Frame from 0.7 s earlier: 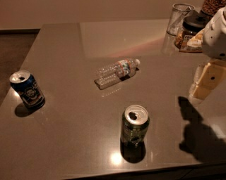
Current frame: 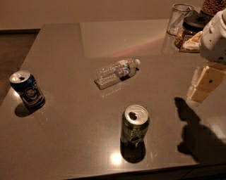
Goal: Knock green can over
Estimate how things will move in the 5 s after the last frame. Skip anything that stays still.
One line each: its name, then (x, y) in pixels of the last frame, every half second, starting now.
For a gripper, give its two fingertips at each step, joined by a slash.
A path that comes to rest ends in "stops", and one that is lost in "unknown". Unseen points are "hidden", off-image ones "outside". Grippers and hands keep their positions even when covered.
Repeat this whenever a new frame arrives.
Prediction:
green can: (135, 126) (135, 126) (135, 126) (135, 126) (135, 126) (135, 126) (133, 123) (139, 108) (145, 99) (150, 96) (154, 95)
robot gripper: (184, 46)/(192, 104) (165, 61)/(181, 120) (148, 74)/(171, 135) (138, 82)/(163, 149) (133, 91)/(153, 147) (130, 100)/(143, 139) (127, 101)/(136, 131) (133, 86)/(140, 114) (138, 81)/(145, 104) (143, 81)/(149, 101) (147, 83)/(152, 102)

